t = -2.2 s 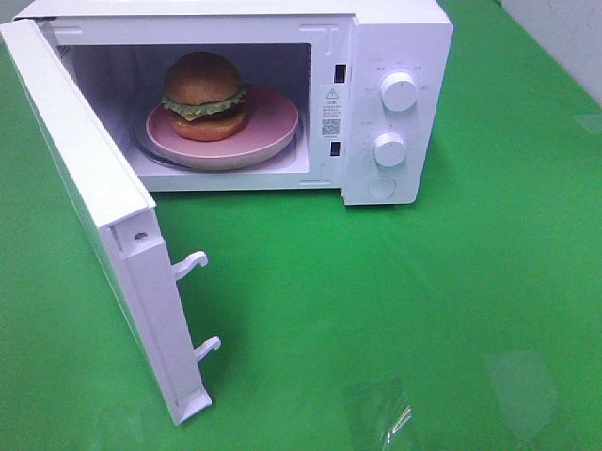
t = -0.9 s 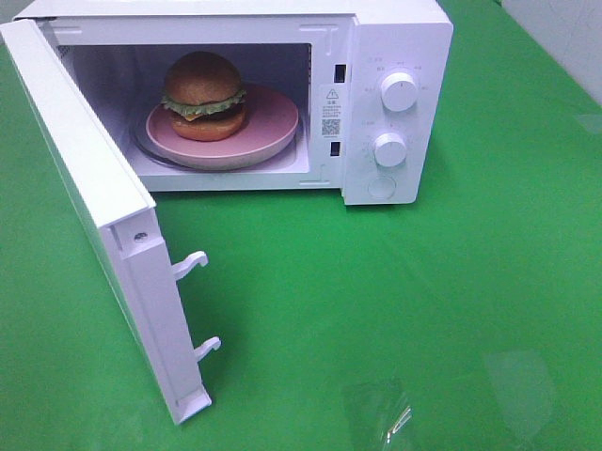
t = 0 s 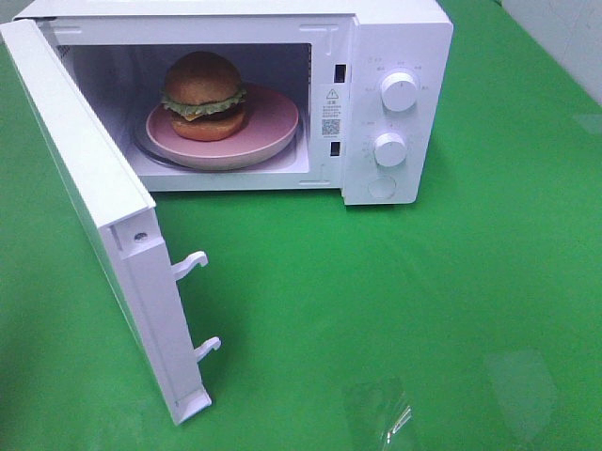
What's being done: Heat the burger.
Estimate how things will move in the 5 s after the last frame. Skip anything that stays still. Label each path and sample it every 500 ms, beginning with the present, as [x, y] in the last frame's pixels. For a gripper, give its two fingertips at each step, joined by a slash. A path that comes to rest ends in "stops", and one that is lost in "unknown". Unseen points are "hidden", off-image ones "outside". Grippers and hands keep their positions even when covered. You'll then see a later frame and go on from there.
white microwave door: [102, 203] [102, 203] [102, 203] [103, 203] [113, 200] [143, 174] [169, 145] [187, 119] stops
left gripper: outside outside outside outside [71, 180]/[70, 171] [129, 155]/[128, 145] [191, 125]/[188, 116] [250, 96]/[247, 88] [273, 100]/[270, 92] [255, 107]/[251, 101] [237, 164]/[233, 157]

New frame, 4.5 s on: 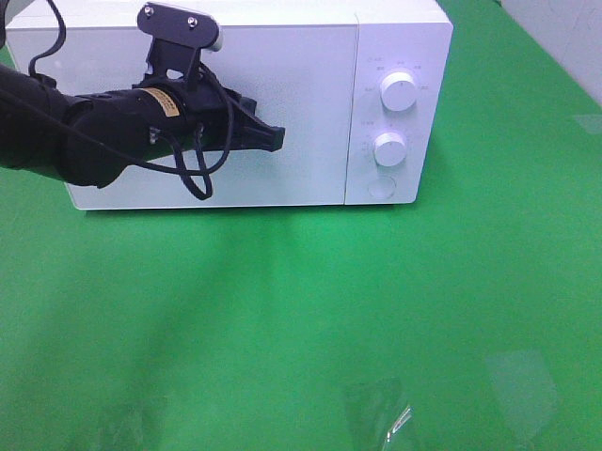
left gripper: [255, 107]/[251, 101] [237, 164]/[233, 157] [219, 222]/[215, 213] [200, 279]/[197, 270] [69, 273]/[66, 265] outside outside outside outside outside outside

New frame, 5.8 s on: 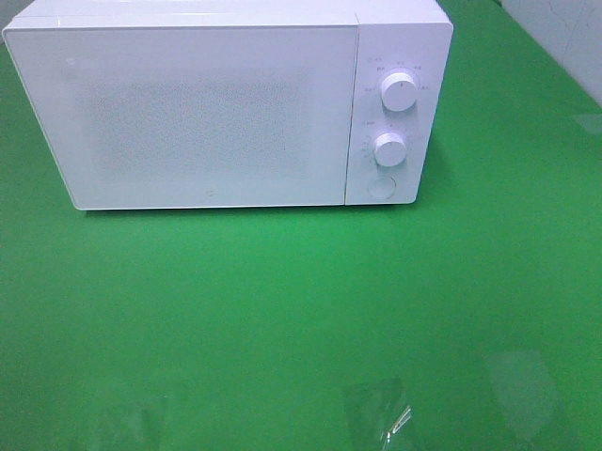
right gripper: outside outside outside outside outside [542, 106]/[594, 122] [489, 133]/[549, 148] [424, 167]/[490, 178] [387, 170]/[455, 176] [368, 160]/[434, 163] [365, 145]/[426, 148]

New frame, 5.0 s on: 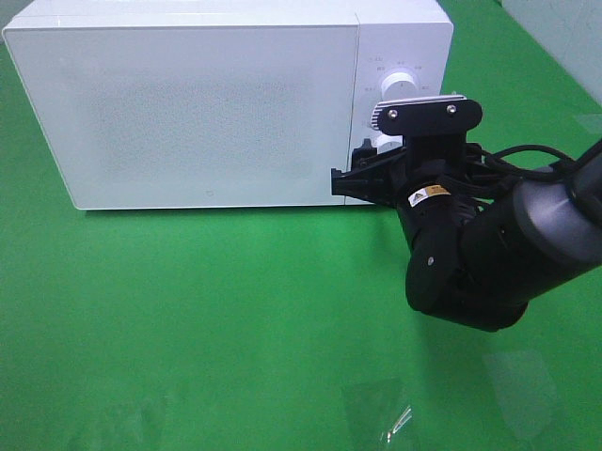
right gripper: [365, 145]/[426, 148] [353, 145]/[416, 147] [355, 143]/[417, 145] [361, 146]/[410, 147] [374, 145]/[405, 152] [379, 139]/[400, 159] [388, 134]/[390, 165] [388, 134]/[390, 165] [388, 134]/[390, 165] [381, 123]/[384, 170] [369, 126]/[388, 166]

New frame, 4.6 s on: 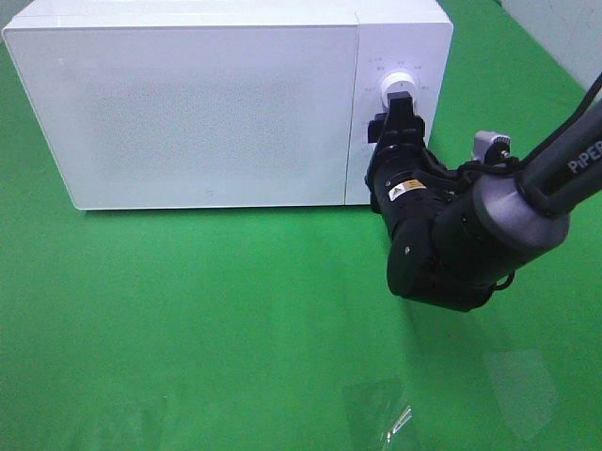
right gripper: [379, 120]/[383, 171] [367, 128]/[389, 165] [354, 136]/[395, 158] [396, 163]/[435, 156] [460, 215]/[487, 197] [513, 260]/[519, 255] outside outside outside outside outside

